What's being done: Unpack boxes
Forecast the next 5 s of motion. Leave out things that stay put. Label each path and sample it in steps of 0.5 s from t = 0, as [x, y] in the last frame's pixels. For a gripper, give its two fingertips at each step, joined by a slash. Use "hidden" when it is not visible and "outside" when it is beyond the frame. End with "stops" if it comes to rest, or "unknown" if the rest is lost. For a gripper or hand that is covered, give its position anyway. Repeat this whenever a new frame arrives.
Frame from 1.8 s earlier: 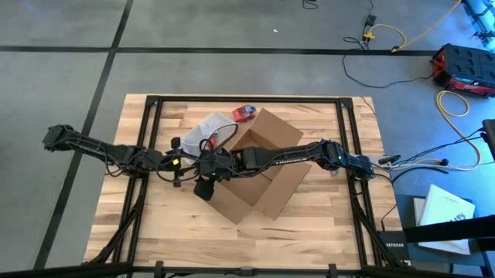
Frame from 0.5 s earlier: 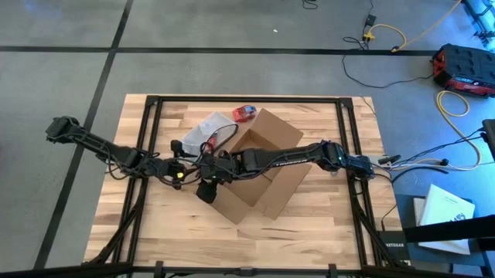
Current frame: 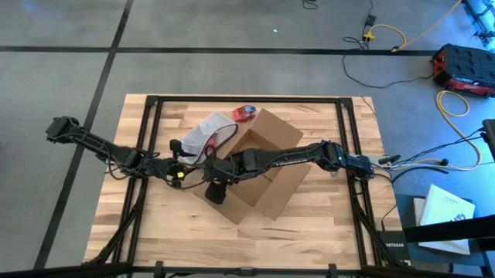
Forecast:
robot's right gripper: [212, 187]/[218, 175] [211, 187]/[217, 175] [215, 187]/[221, 175] [215, 187]/[221, 175] [215, 187]/[221, 175] [205, 188]/[211, 177] [190, 181]/[196, 171] [188, 175]/[193, 171] [190, 165]/[196, 161] [194, 162]/[200, 158] [195, 159]/[200, 156]

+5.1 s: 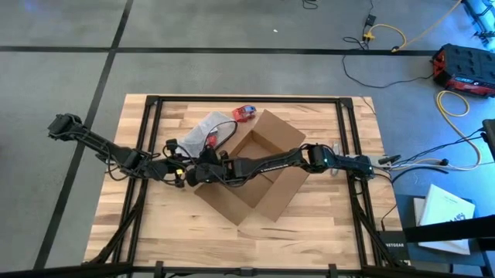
robot's right gripper: [195, 159]/[199, 157] [198, 158]/[198, 158] [199, 156]/[199, 156] [205, 145]/[205, 145] [201, 164]/[203, 163] [197, 167]/[208, 158] [196, 176]/[203, 168] [194, 170]/[204, 161] [197, 170]/[202, 166] [199, 168]/[199, 168] [201, 164]/[201, 164]

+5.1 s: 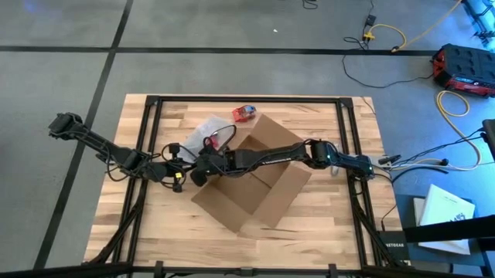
robot's left gripper: [198, 165]/[198, 165] [198, 165]/[198, 165] [198, 165]/[198, 165] [199, 165]/[199, 165] [196, 162]/[196, 162] [194, 159]/[194, 159] stops
robot's right gripper: [201, 163]/[201, 163] [209, 158]/[209, 158] [210, 157]/[210, 157] [213, 155]/[213, 155] [218, 152]/[218, 152] [222, 146]/[222, 146] [223, 137]/[223, 137] [229, 130]/[229, 130] [231, 127]/[231, 127] [236, 126]/[236, 126] [241, 122]/[241, 122]

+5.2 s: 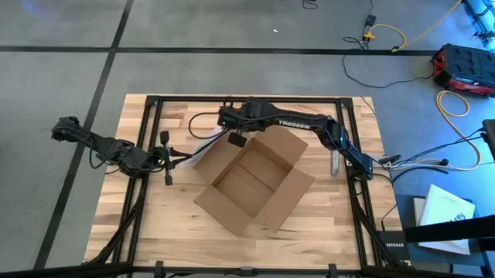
white mesh zipper pouch: [213, 141] [212, 139] [211, 139] [210, 137] [207, 134] [205, 132] [202, 129] [200, 125] [197, 120] [197, 118] [195, 116]
robot's left gripper: [192, 156]/[192, 156] [192, 156]/[192, 156] [192, 157]/[192, 157] [194, 152]/[194, 152] [192, 139]/[192, 139] [193, 133]/[193, 133] [188, 125]/[188, 125] [184, 119]/[184, 119] [181, 111]/[181, 111] [179, 105]/[179, 105] [174, 101]/[174, 101]
robot's right gripper: [243, 120]/[243, 120] [246, 113]/[246, 113] [245, 111]/[245, 111] [231, 116]/[231, 116] [228, 112]/[228, 112] [221, 114]/[221, 114] [220, 114]/[220, 114] [220, 115]/[220, 115] [218, 112]/[218, 112] [216, 104]/[216, 104] [215, 101]/[215, 101]

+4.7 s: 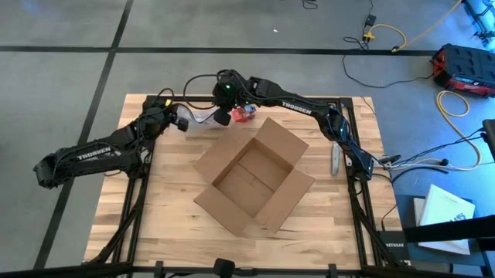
white mesh zipper pouch: [196, 117] [194, 116] [193, 114] [194, 110] [194, 106] [195, 105] [196, 108] [196, 115] [196, 118] [197, 120] [197, 122]
robot's left gripper: [178, 104]/[178, 104] [174, 100]/[174, 100] [173, 99]/[173, 99] [173, 95]/[173, 95] [174, 87]/[174, 87] [175, 83]/[175, 83] [178, 97]/[178, 97] [178, 118]/[178, 118] [181, 122]/[182, 123] [184, 124]/[192, 127] [183, 123]/[193, 124]
robot's right gripper: [215, 102]/[215, 102] [213, 100]/[213, 100] [212, 96]/[212, 96] [209, 98]/[209, 98] [208, 91]/[208, 91] [211, 84]/[211, 84] [215, 99]/[215, 99] [219, 113]/[219, 113] [217, 126]/[218, 119] [213, 127]/[216, 113] [216, 127]/[218, 114]

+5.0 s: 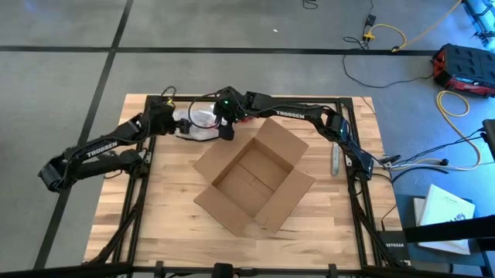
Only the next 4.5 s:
robot's left gripper: [183, 123]/[193, 124] [189, 117]/[197, 117] [187, 131]/[196, 133] [184, 123]/[193, 124] [190, 106]/[199, 107] [195, 113]/[203, 114] [191, 116]/[200, 118] [209, 106]/[217, 111] [217, 120]/[222, 127] [217, 117]/[223, 123]
robot's right gripper: [216, 127]/[218, 114] [214, 110]/[215, 108] [220, 116]/[220, 116] [219, 121]/[219, 121] [210, 108]/[210, 108] [214, 106]/[214, 106] [215, 105]/[215, 105] [216, 96]/[216, 96] [219, 91]/[219, 91] [221, 94]/[221, 94]

